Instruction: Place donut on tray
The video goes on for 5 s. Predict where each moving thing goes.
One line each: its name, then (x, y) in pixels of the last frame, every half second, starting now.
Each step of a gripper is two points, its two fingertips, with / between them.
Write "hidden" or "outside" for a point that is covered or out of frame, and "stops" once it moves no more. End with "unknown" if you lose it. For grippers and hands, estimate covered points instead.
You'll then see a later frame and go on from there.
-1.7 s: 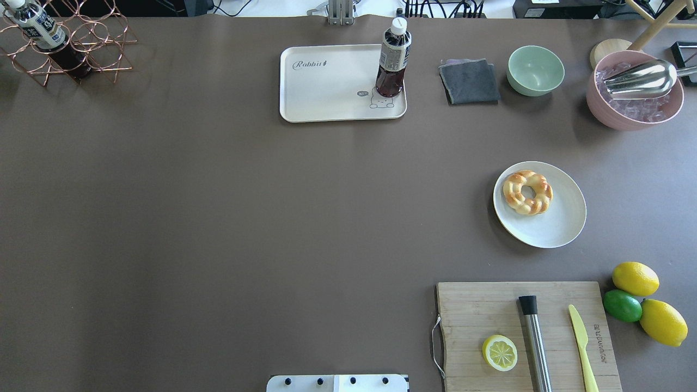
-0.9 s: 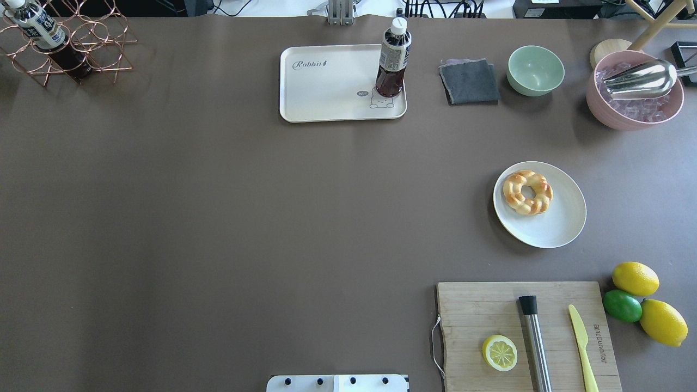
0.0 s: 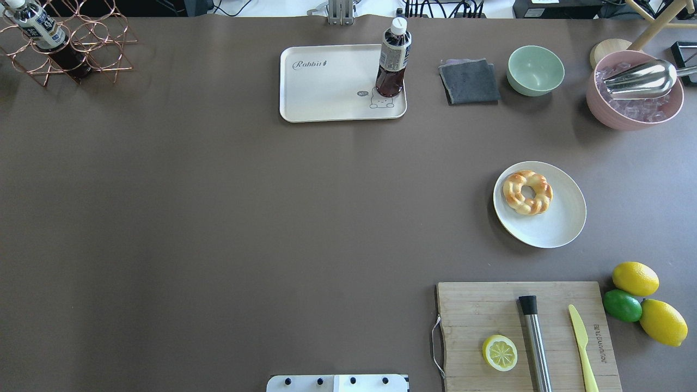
white round plate: (540, 205) (540, 205) (540, 205) (540, 205) (540, 205) (540, 205) (540, 205) (538, 203) (535, 201) (492, 187) (429, 181)
golden twisted donut: (527, 193) (527, 193) (527, 193) (527, 193) (527, 193) (527, 193) (527, 193) (525, 191) (523, 189) (481, 175) (420, 167)
robot's left gripper: outside outside outside outside outside outside outside outside outside outside (44, 152)/(78, 151)
robot's right gripper: outside outside outside outside (673, 167)/outside (608, 178)/(641, 175) (581, 192)/(603, 191) (574, 198)/(584, 198) (572, 196)/(573, 196) (533, 178)/(534, 179) (470, 182)/(471, 183)

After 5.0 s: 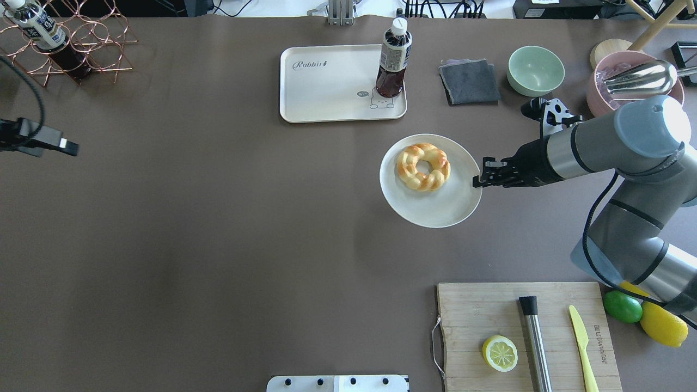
white round plate: (431, 181) (376, 187) (335, 194) (325, 201) (320, 204) (317, 206) (317, 204) (316, 150) (314, 94) (310, 75) (317, 73)
golden twisted donut: (423, 167) (371, 172) (333, 178) (322, 185) (316, 189) (313, 190) (315, 188) (314, 139) (310, 87) (304, 69) (311, 69)
robot's left gripper: (35, 152)/(69, 152) (179, 185)/(215, 177) (238, 216)/(276, 206) (252, 220)/(283, 212) (257, 218)/(280, 213) (264, 216)/(273, 214) (269, 215)/(270, 214) (272, 173)/(274, 172) (272, 106)/(273, 105) (272, 92)/(273, 92) (281, 92)/(282, 92)
robot's right gripper: (473, 182)/(475, 183) (420, 190)/(422, 190) (384, 197)/(386, 197) (374, 202)/(376, 202) (370, 206)/(372, 206) (368, 207)/(370, 208) (364, 207)/(370, 208) (383, 194)/(418, 202) (450, 191)/(492, 199) (520, 188)/(562, 187) (543, 187)/(585, 185)

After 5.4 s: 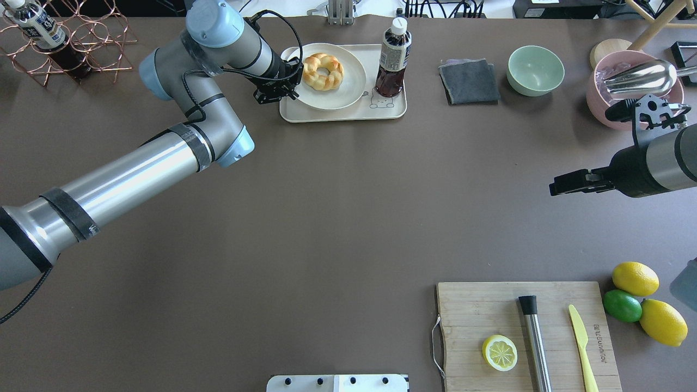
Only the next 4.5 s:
robot's left gripper: (293, 97)/(294, 96) (294, 102)/(299, 98) (277, 108)/(300, 91) (160, 107)/(192, 103) outside/(5, 145) outside outside outside outside outside
robot's right gripper: (552, 190)/(594, 187) (561, 196)/(601, 192) (564, 195)/(605, 192) (598, 183)/(637, 177) (696, 164)/outside outside outside stops

